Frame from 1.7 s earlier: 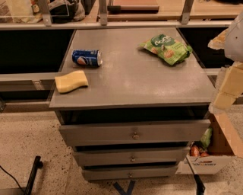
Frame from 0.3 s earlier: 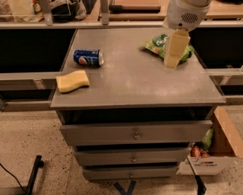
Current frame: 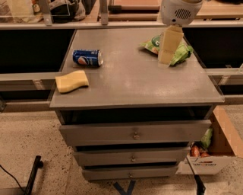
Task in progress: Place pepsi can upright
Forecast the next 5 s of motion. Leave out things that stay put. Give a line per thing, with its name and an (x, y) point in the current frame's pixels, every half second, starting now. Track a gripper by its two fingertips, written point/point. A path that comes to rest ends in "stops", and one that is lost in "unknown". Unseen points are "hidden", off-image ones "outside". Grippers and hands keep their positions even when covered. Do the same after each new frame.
robot gripper with yellow fingers: (163, 66)/(159, 21) (159, 64)/(154, 19) (148, 61)/(142, 18) (134, 58)/(128, 18) (118, 57)/(113, 19) (105, 56)/(100, 19) (95, 56)/(92, 21) (87, 59)/(86, 23) (80, 62)/(80, 26) (75, 64)/(76, 29) (75, 65)/(76, 30)

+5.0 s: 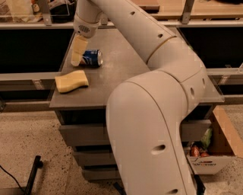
blue pepsi can: (87, 58) (87, 58) (87, 58) (87, 58) (87, 58) (87, 58) (87, 58) (87, 57) (87, 56) (90, 53) (98, 49)
robot gripper with yellow fingers: (75, 65)/(76, 30) (75, 66)/(76, 32) (74, 66)/(76, 33) (73, 66)/(75, 34) (74, 66)/(75, 37) (76, 67)/(77, 43) (77, 67)/(79, 48) (77, 65)/(78, 51) (77, 63)/(79, 49) (79, 58)/(82, 45) (86, 52)/(89, 40)

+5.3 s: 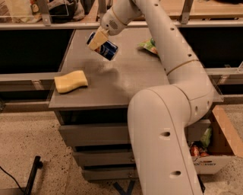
blue pepsi can: (103, 46) (107, 43) (113, 42) (115, 50) (114, 53) (116, 55) (118, 56) (123, 58) (129, 61) (117, 61) (105, 66)
robot gripper with yellow fingers: (90, 48)/(93, 36) (95, 43)/(98, 31) (101, 41)/(104, 30) (103, 48)/(105, 37) (103, 51)/(104, 40) (105, 53)/(106, 43) (107, 54)/(109, 43) (112, 56)/(114, 44) (118, 59)/(120, 47) (125, 69)/(139, 47) (129, 73)/(149, 47)

